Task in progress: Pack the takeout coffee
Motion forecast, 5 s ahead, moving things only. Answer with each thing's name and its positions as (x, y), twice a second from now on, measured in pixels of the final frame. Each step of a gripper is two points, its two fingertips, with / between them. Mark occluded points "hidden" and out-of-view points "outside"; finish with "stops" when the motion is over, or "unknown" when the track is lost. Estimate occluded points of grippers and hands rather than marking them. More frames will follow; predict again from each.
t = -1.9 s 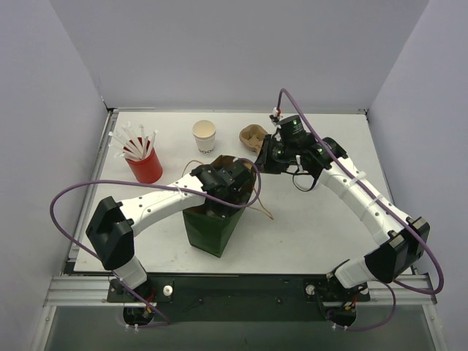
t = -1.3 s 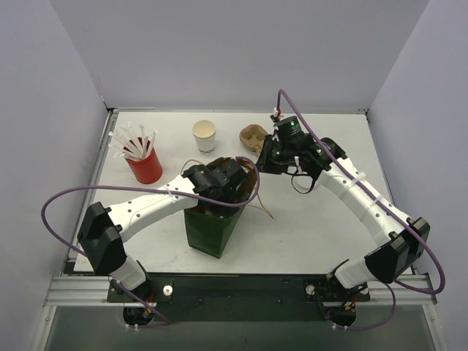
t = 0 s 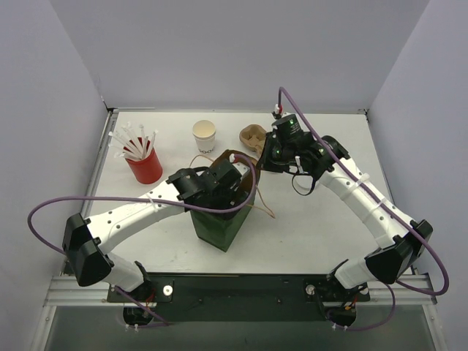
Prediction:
robot's left gripper: (211, 205)/(232, 218) (214, 199)/(235, 212) (215, 197)/(235, 210) (215, 187)/(235, 199) (210, 168)/(233, 178) (153, 152)/(172, 147) (154, 146)/(167, 141) (152, 140)/(162, 136) (151, 132)/(159, 128) (150, 129)/(156, 126) (150, 133)/(154, 131)
robot's right gripper: (257, 166)/(259, 166) (259, 165)/(262, 165) (261, 166)/(263, 166) (262, 166)/(264, 166) (262, 166)/(265, 166) (259, 164)/(270, 165) (262, 151)/(280, 155) (281, 149)/(299, 154) stops

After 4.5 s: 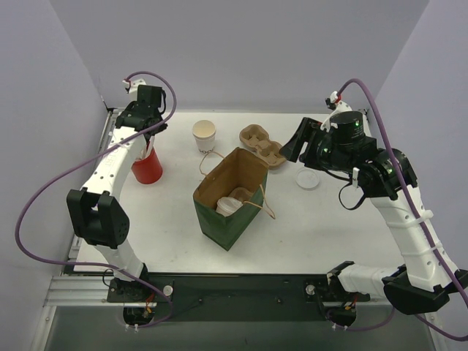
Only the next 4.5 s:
white wrapped straw: (143, 146) (143, 146) (142, 144) (137, 133) (172, 132) (206, 135) (227, 159) (237, 181) (236, 196) (235, 205)
robot's left gripper: (150, 129)/(156, 126) (150, 133)/(154, 131) (149, 128)/(149, 128) (133, 117)/(133, 117) (137, 97)/(137, 97) (186, 111)/(186, 111) (210, 132)/(210, 132) (234, 156)/(237, 157) (208, 135)/(229, 137) (185, 143)/(208, 141)
robot's right gripper: (282, 150)/(300, 155) (282, 152)/(299, 157) (282, 152)/(299, 157) (282, 153)/(299, 158) (286, 152)/(304, 158) (292, 153)/(309, 159) (294, 157)/(311, 164) (293, 158)/(311, 165) (289, 157)/(311, 166) (288, 153)/(312, 163)

